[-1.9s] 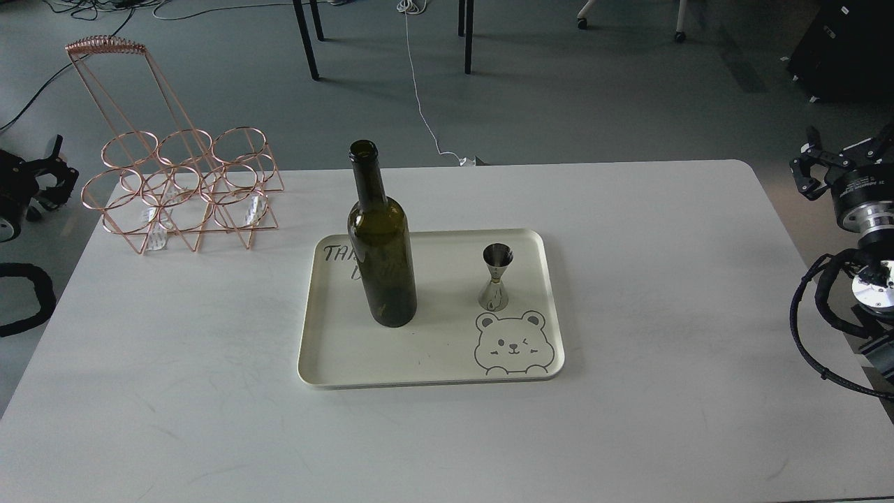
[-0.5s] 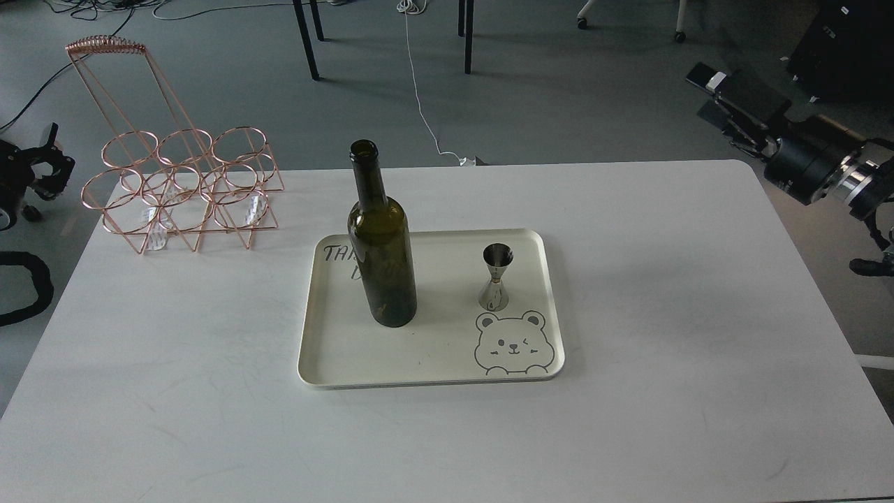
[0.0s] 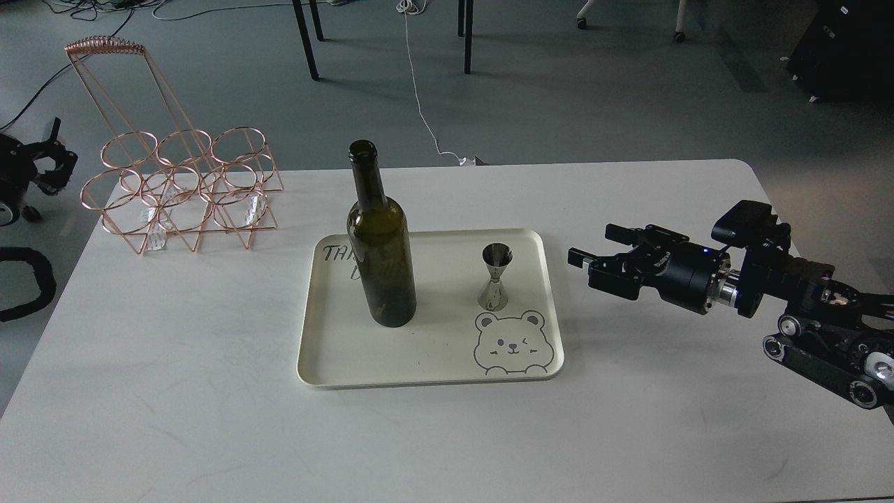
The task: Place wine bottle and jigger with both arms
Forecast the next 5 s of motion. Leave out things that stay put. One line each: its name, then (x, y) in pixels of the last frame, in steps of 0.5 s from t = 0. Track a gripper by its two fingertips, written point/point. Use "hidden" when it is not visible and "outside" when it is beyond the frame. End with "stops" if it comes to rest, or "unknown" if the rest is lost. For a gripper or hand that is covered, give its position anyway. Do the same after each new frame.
steel jigger: (496, 277) (496, 277) (496, 277) (496, 276) (497, 275) (510, 259) (544, 222) (642, 193) (711, 244) (713, 262) (710, 268)
robot's left gripper: outside/(47, 119) outside/(45, 118) outside/(43, 118) outside/(41, 118) outside/(39, 118) outside/(36, 116) outside/(27, 113) outside/(15, 108) stops
robot's right gripper: (575, 251)/(609, 231) (523, 297)/(553, 264) (492, 289)/(518, 259) (473, 282)/(497, 256) (477, 272)/(484, 264) (484, 265)/(488, 260) (502, 229)/(506, 224) (653, 173)/(659, 170) (723, 234)/(730, 233) (695, 243)/(703, 241) (692, 253)/(706, 250)

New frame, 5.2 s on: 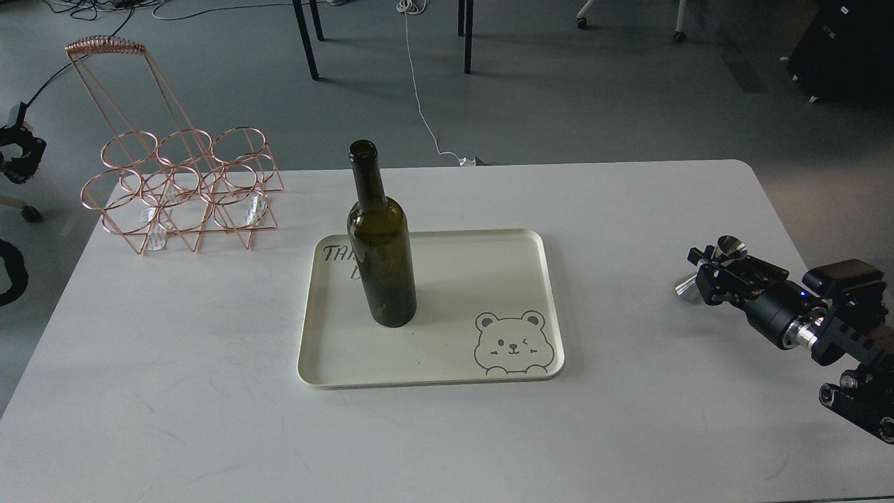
robot's left gripper: outside/(11, 103) outside/(7, 99) outside/(6, 99) outside outside outside (321, 105)/(279, 87) (368, 154)/(326, 115) (389, 180)/(355, 144) (396, 176)/(377, 155) (393, 179)/(374, 158)
robot's right gripper: (690, 255)/(707, 252) (677, 268)/(714, 261) (714, 276)/(757, 268) (805, 109)/(857, 103) outside/(852, 11) outside/(886, 37) outside outside stops

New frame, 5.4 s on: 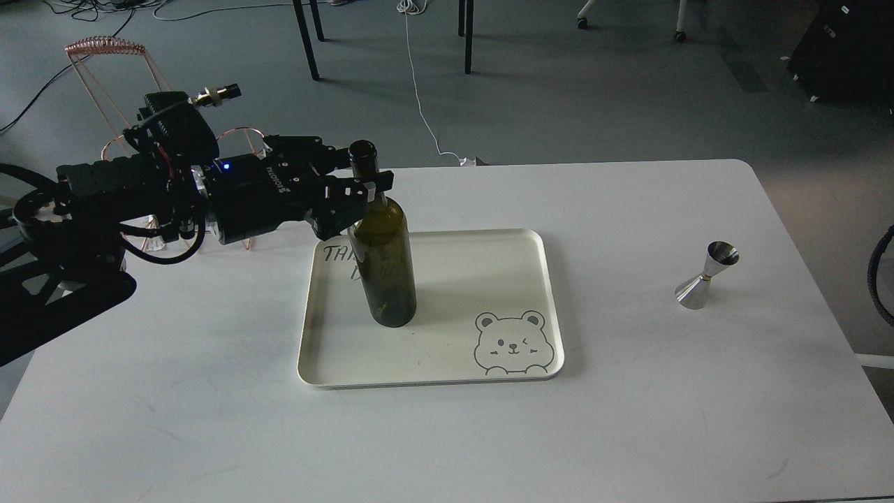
dark green wine bottle: (381, 243) (380, 242) (331, 177) (264, 87) (198, 92) (185, 102) (204, 124) (215, 142) (216, 158) stops
robot's left gripper: (391, 176)/(368, 152) (388, 178)/(373, 161) (376, 153)/(366, 142) outside outside outside (187, 33)/(174, 27) (205, 68)/(186, 59) (213, 69)/(169, 47) outside outside

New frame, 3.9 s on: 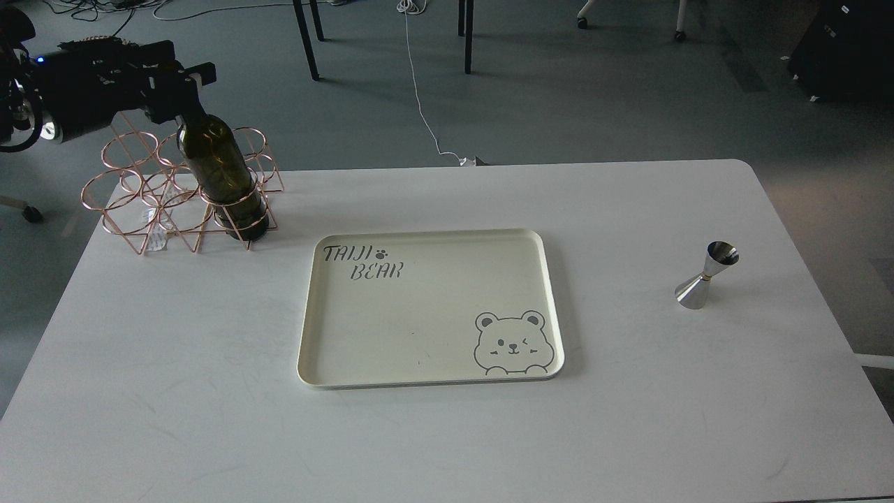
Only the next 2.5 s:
robot's left gripper: (213, 69)/(170, 47) outside outside outside outside outside/(31, 112)
robot's right gripper: outside outside outside outside outside/(867, 114) outside/(862, 118)

